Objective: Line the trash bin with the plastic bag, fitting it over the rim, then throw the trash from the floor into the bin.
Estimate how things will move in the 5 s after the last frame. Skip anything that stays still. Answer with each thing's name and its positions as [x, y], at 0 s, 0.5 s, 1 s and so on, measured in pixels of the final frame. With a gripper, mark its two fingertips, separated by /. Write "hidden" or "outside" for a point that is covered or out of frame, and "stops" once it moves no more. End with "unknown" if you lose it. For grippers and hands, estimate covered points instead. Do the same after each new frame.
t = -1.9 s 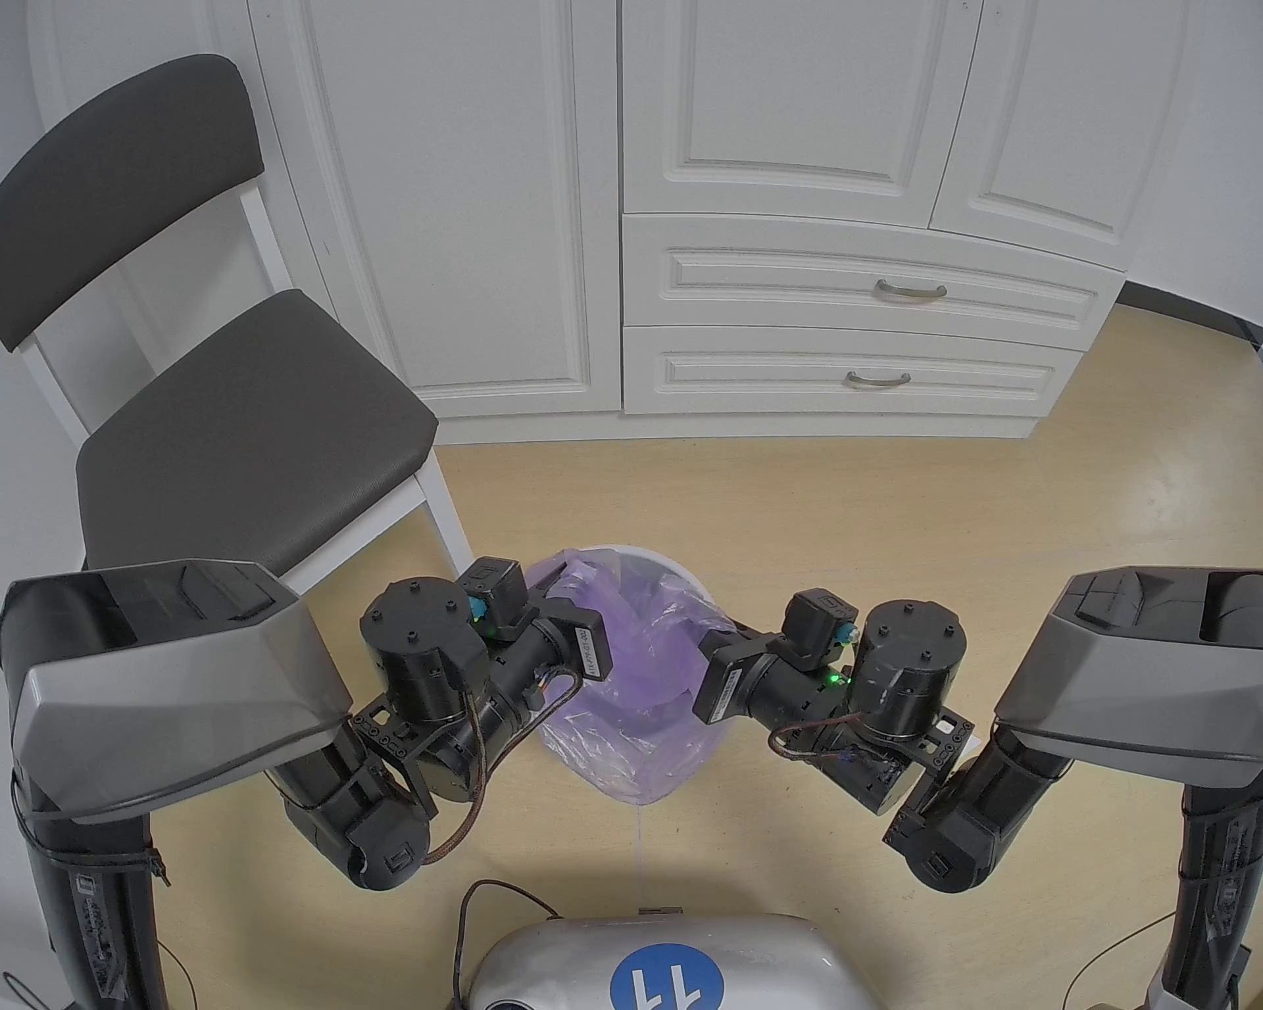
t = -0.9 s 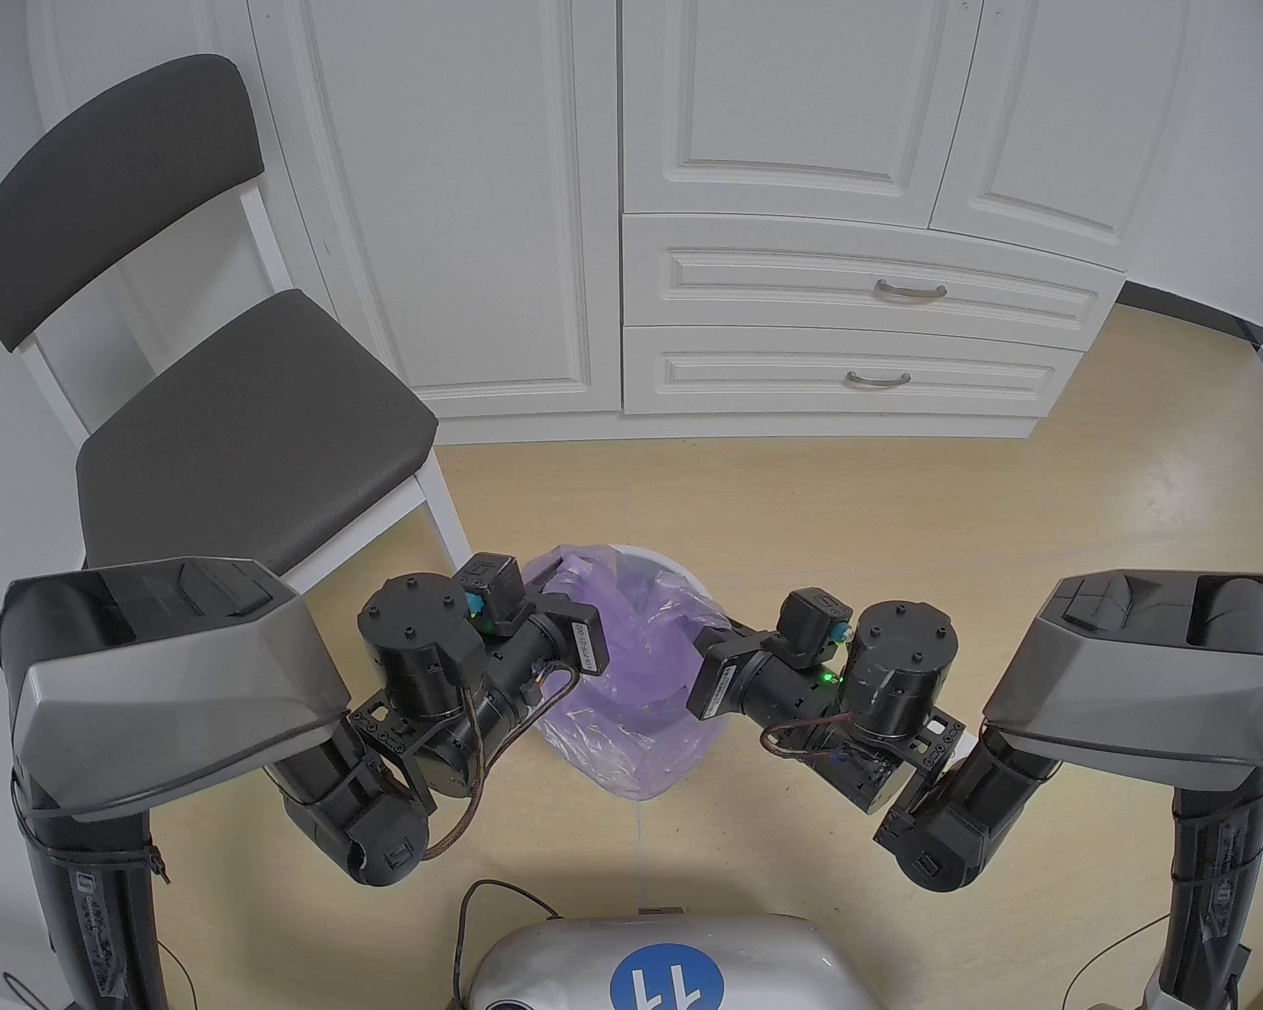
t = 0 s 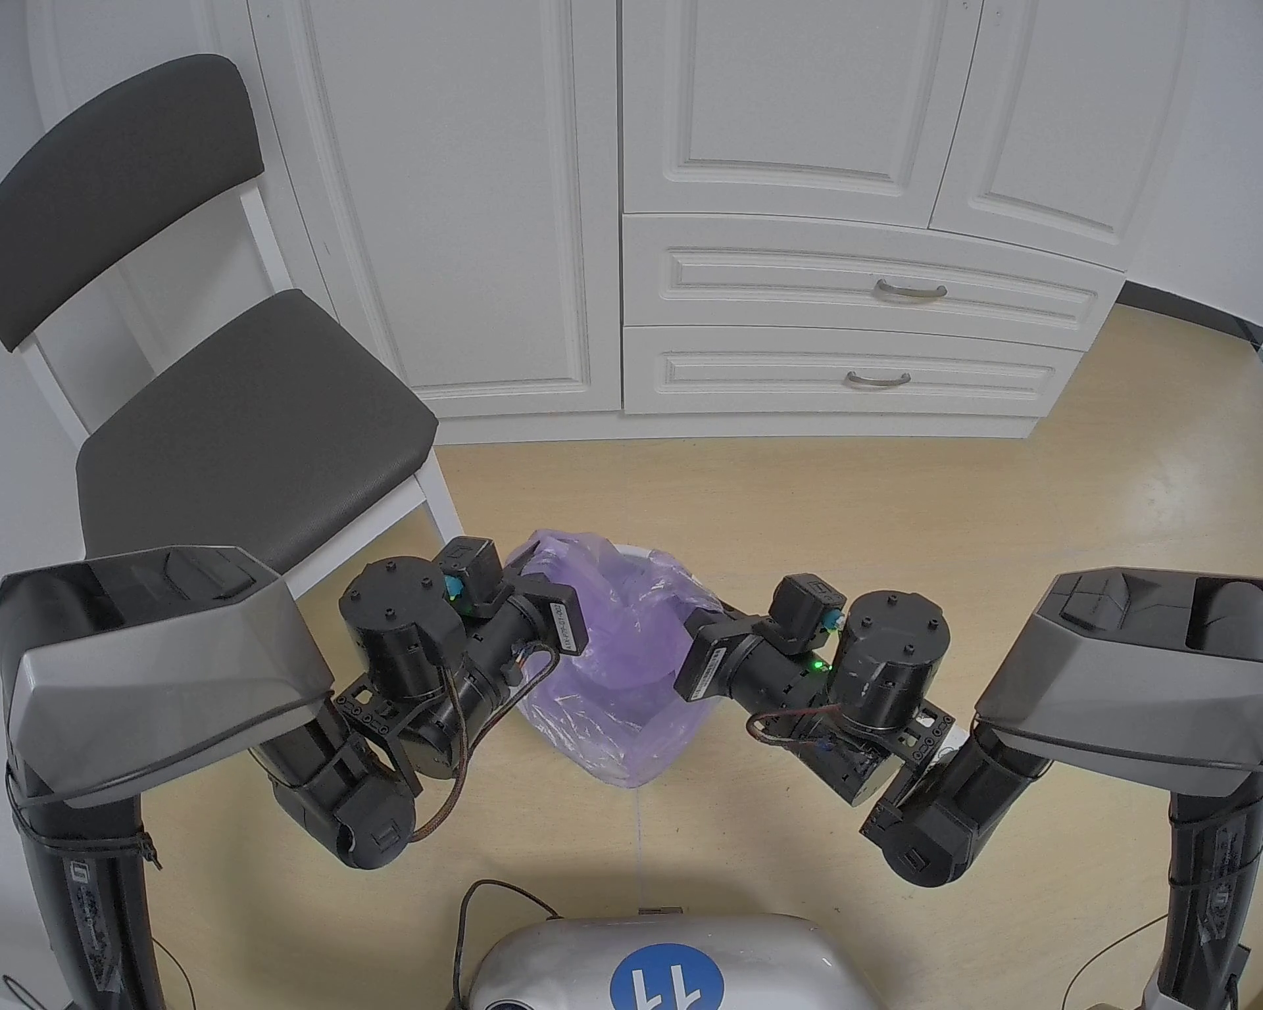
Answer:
purple plastic bag: [616, 653] [610, 647] [615, 636] [620, 626] [615, 629] [603, 642] [595, 651] [600, 639] [622, 639] [639, 629] [637, 645]
robot's left gripper: [556, 547]/[562, 548] [550, 539]/[555, 539] [565, 553]/[571, 553] [566, 528]/[571, 527] [619, 528]/[624, 527] [567, 546]/[571, 544] [518, 568]/[523, 567] [530, 558]/[535, 556] [566, 574]/[570, 573] [559, 562]/[563, 561] [487, 590]/[492, 590]
robot's right gripper: [670, 588]/[675, 588] [670, 582]/[674, 582] [671, 595]/[675, 595] [667, 551]/[671, 552] [673, 506]/[677, 507] [656, 530]/[661, 530] [575, 573]/[580, 574] [592, 552]/[596, 553] [654, 549]/[658, 549] [757, 533]/[761, 532] [801, 603]/[805, 601]

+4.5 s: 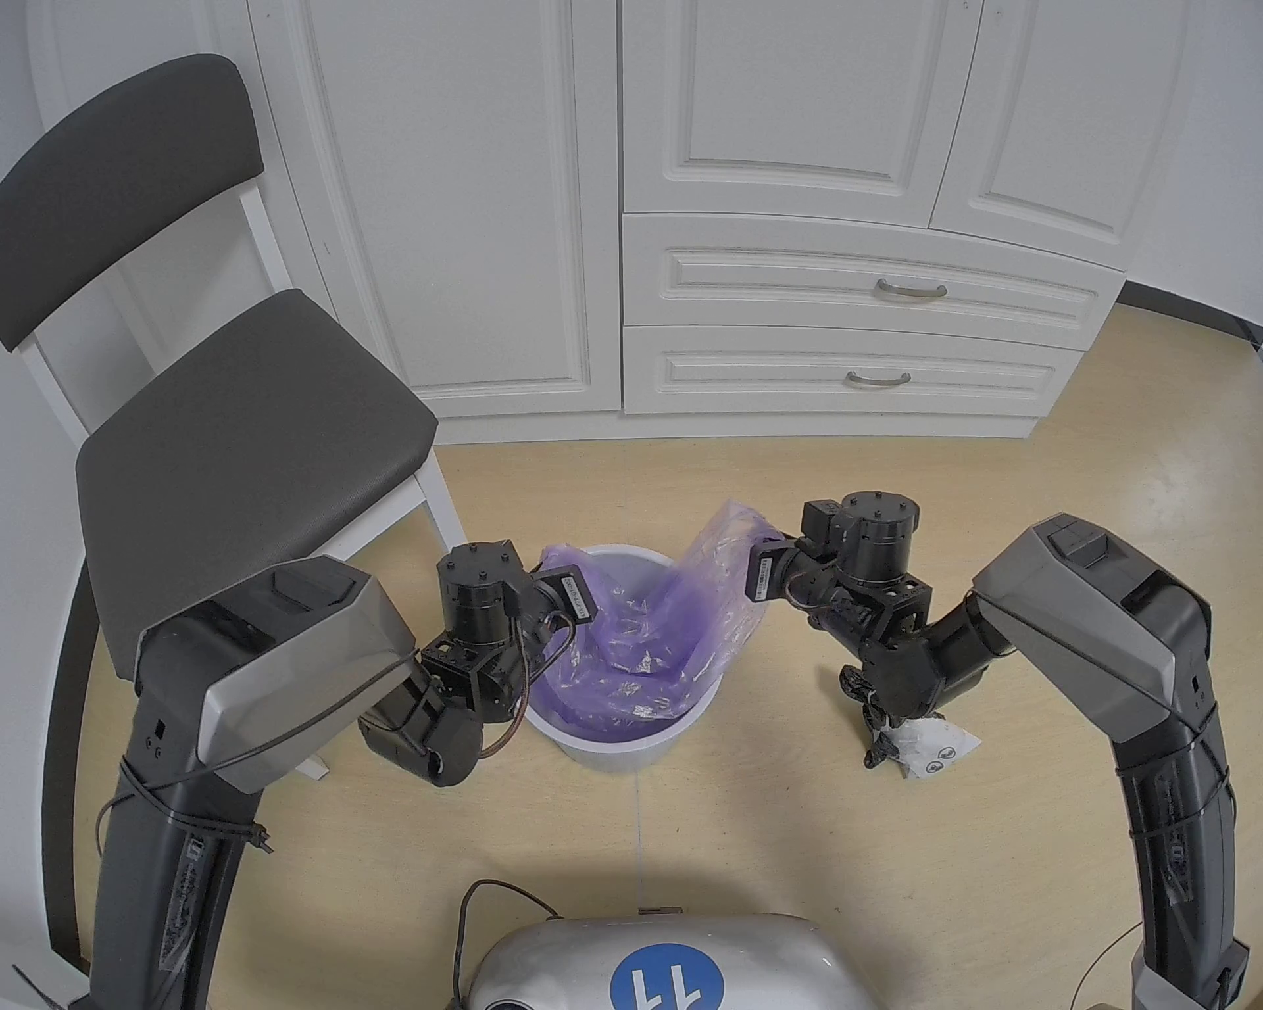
purple plastic bag: [639, 629] [637, 645] [634, 662] [633, 674] [632, 669] [629, 661] [633, 666] [636, 677] stops
robot's left gripper: [559, 562]/[563, 561] [487, 590]/[492, 590] [471, 619]/[475, 620] [479, 639]/[483, 640] [482, 622]/[486, 622] [470, 617]/[475, 617] [460, 630]/[465, 630] [475, 660]/[480, 661] [477, 656]/[482, 656] stops
robot's right gripper: [757, 533]/[761, 532] [801, 603]/[805, 601] [819, 644]/[822, 641] [809, 677]/[812, 674] [777, 646]/[781, 644] [799, 643]/[803, 641] [837, 654]/[841, 651] [827, 689]/[830, 686] [800, 696]/[808, 689] [766, 724]/[829, 669] [781, 711]/[829, 655]

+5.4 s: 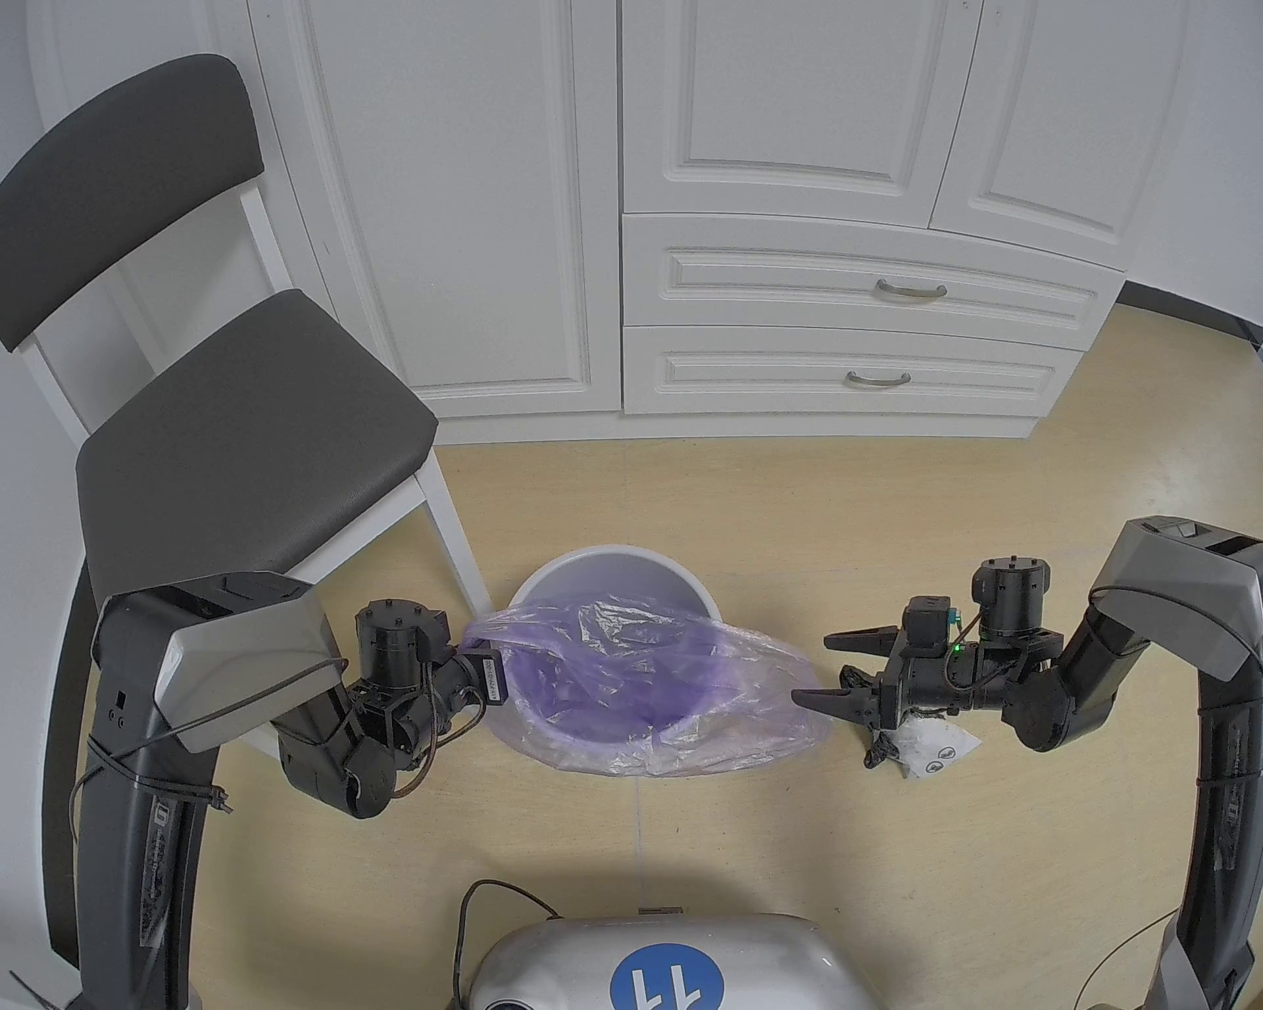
purple plastic bag: [639, 686] [639, 685] [637, 684] [634, 684] [632, 682] [633, 671] [633, 657] [632, 637] stops
robot's left gripper: [482, 647]/[487, 647] [483, 644]/[488, 644] [483, 642]/[488, 642] [468, 650]/[486, 652] [431, 643]/[516, 649] [427, 640]/[512, 646] [426, 634]/[511, 639] [428, 619]/[512, 623] [430, 623]/[515, 627] [433, 625]/[519, 631] [478, 619]/[565, 626]
robot's right gripper: [796, 697]/[827, 645] [768, 647]/[834, 607] [674, 689]/[756, 636] [620, 703]/[690, 631] [641, 691]/[703, 621] [675, 623]/[679, 620] [676, 534]/[680, 532] [667, 527]/[671, 525] [637, 505]/[699, 482] [662, 594]/[746, 549] [729, 612]/[821, 603]

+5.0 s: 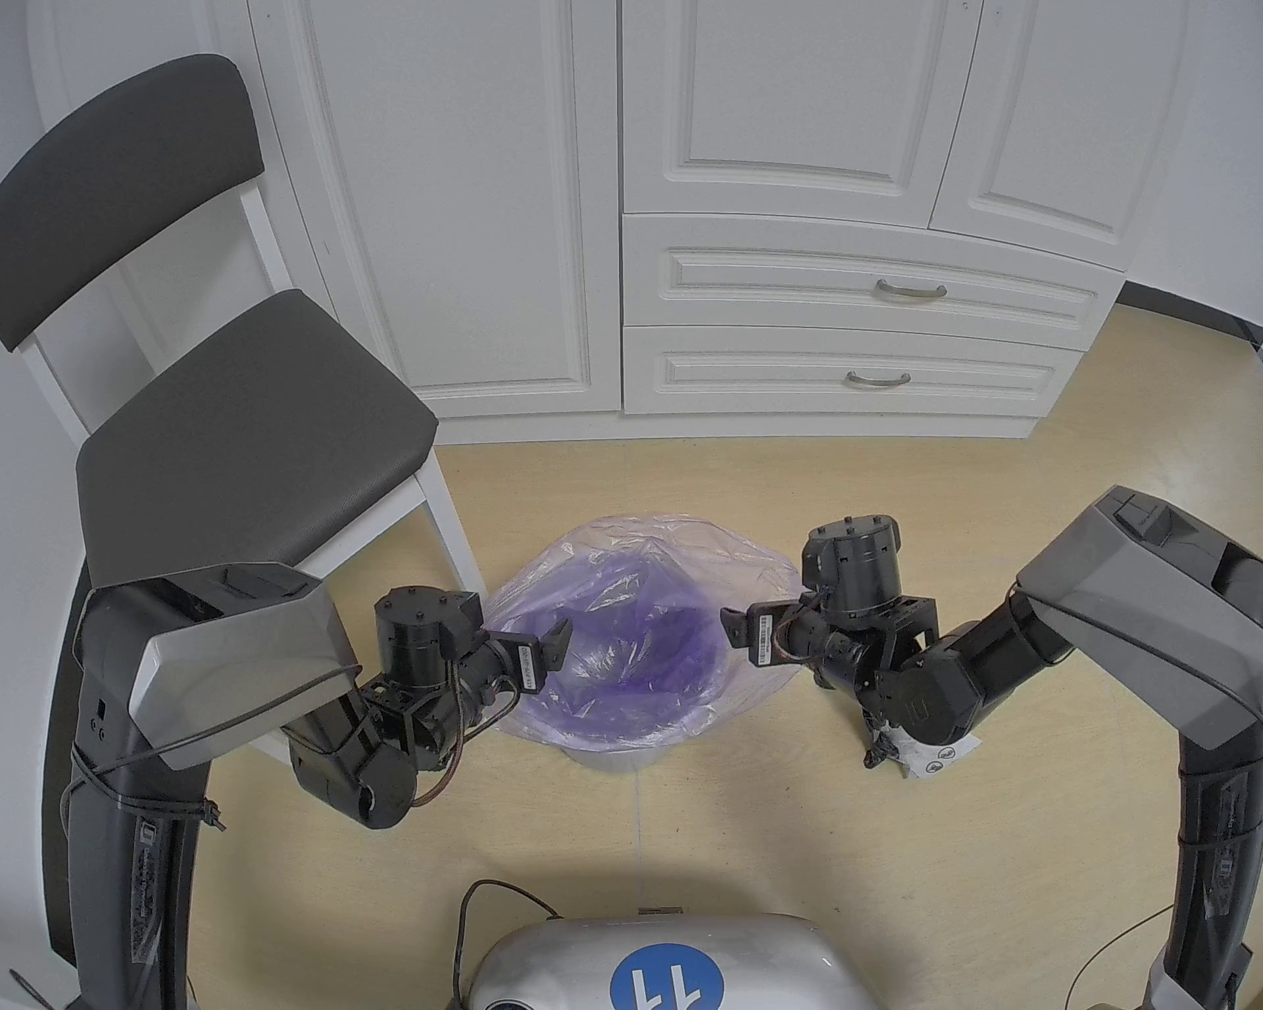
purple plastic bag: [634, 633] [630, 637] [626, 640] [625, 646] [634, 658] stops
robot's left gripper: [478, 619]/[565, 626] [482, 570]/[566, 576] [471, 548]/[554, 552] [449, 570]/[529, 573] [454, 600]/[534, 596] [420, 593]/[499, 583] [444, 630]/[530, 632] [427, 631]/[511, 639] [424, 607]/[503, 598] [427, 618]/[505, 606] [421, 641]/[500, 631]
robot's right gripper: [729, 612]/[821, 603] [750, 583]/[835, 586] [754, 578]/[829, 594] [754, 572]/[829, 591] [765, 564]/[843, 583] [760, 584]/[838, 600] [752, 594]/[831, 609] [745, 596]/[822, 612] [739, 565]/[808, 593] [749, 553]/[817, 583] [758, 621]/[834, 634]

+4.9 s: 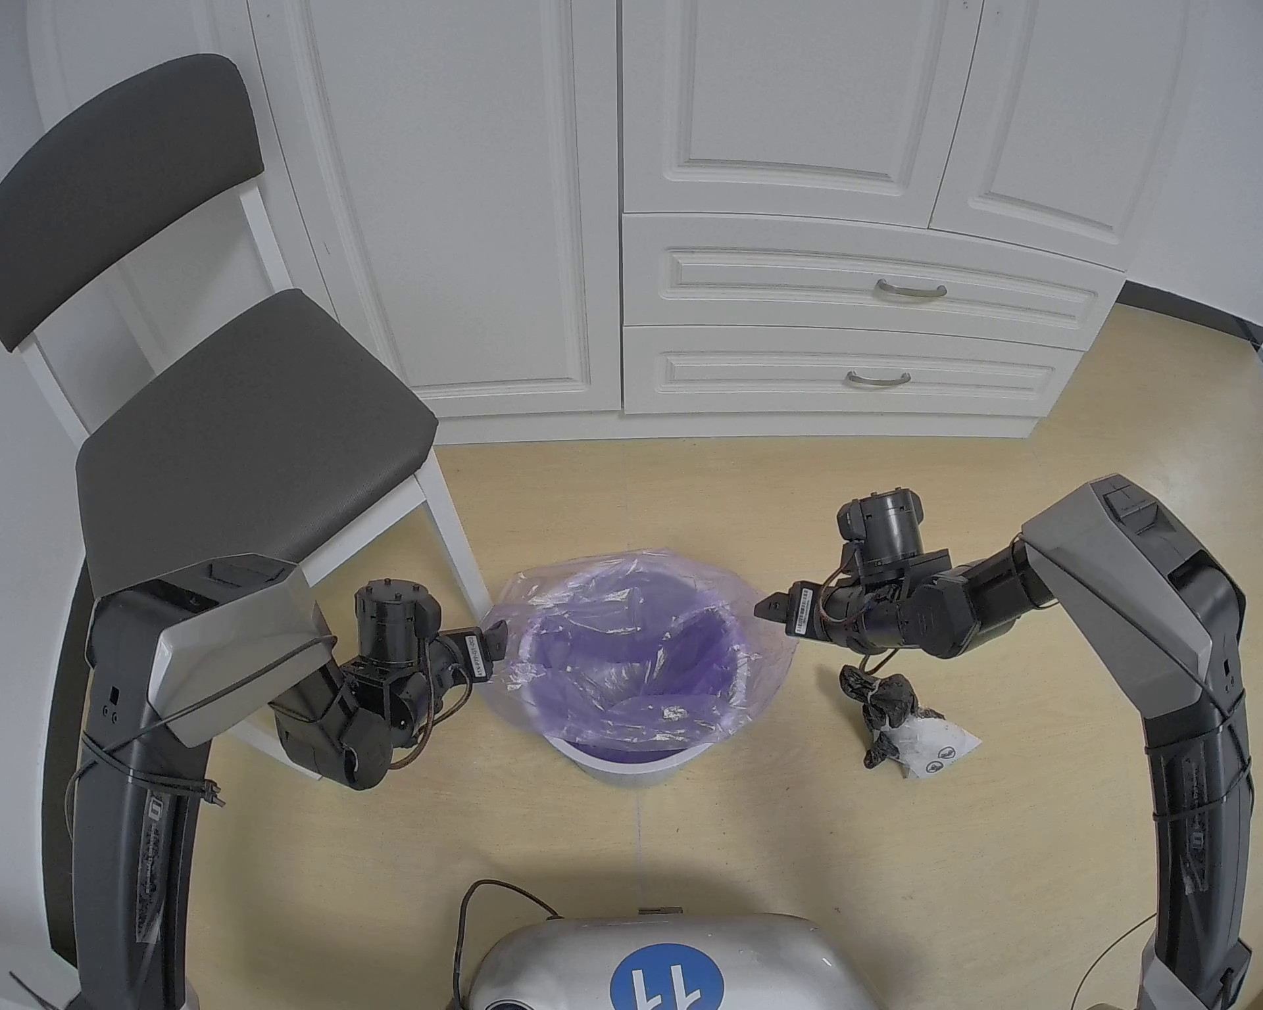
purple plastic bag: [637, 653] [630, 651] [623, 649] [620, 665] [623, 680] [624, 683] [624, 683] [624, 683] [624, 683] [624, 673] [626, 657]
robot's left gripper: [422, 640]/[501, 630] [422, 639]/[502, 629] [427, 635]/[504, 624] [416, 673]/[494, 665] [408, 692]/[488, 689] [410, 679]/[491, 676] [404, 663]/[489, 663] [406, 638]/[496, 640] [424, 615]/[514, 624] [422, 593]/[514, 606] [430, 605]/[523, 619]
robot's right gripper: [761, 612]/[837, 627] [737, 615]/[808, 635] [714, 593]/[779, 617] [738, 653]/[807, 670] [760, 700]/[835, 704] [785, 679]/[864, 678] [798, 663]/[880, 650] [782, 665]/[870, 643] [764, 671]/[854, 647] [732, 704]/[822, 675] [692, 695]/[784, 668]

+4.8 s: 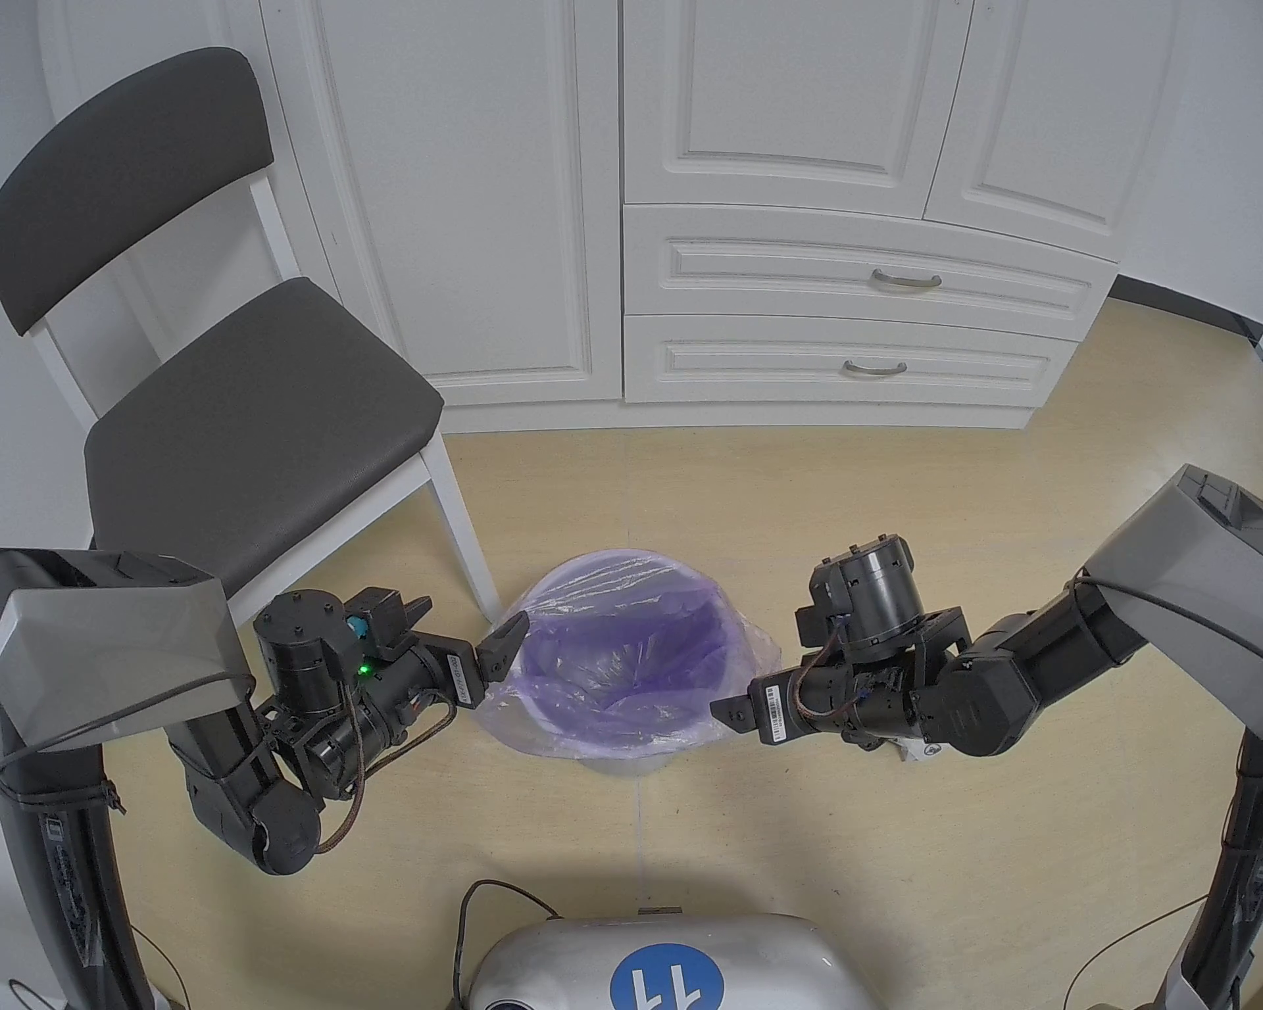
purple plastic bag: [626, 659] [626, 655] [623, 660] [621, 665] [620, 667] [620, 667] [620, 667] [628, 650] [636, 632] stops
white round trash bin: [626, 661] [626, 657] [626, 659] [626, 661] [626, 661] [626, 661] [626, 661] [631, 646] [635, 631] stops
robot's left gripper: [431, 608]/[523, 622] [421, 599]/[515, 610] [373, 545]/[470, 546] [340, 514]/[437, 511] [331, 510]/[428, 505] [330, 509]/[426, 504] [327, 508]/[423, 503] [331, 513]/[426, 508] [332, 518]/[427, 513] [332, 536]/[426, 533] [319, 580]/[416, 577]
robot's right gripper: [718, 708]/[809, 680] [646, 671]/[739, 640] [576, 693]/[666, 665] [577, 742]/[670, 724] [573, 843]/[669, 810] [577, 837]/[671, 804] [618, 795]/[708, 774] [657, 736]/[744, 728] [708, 712]/[793, 708] [733, 736]/[824, 727] [680, 657]/[775, 644]

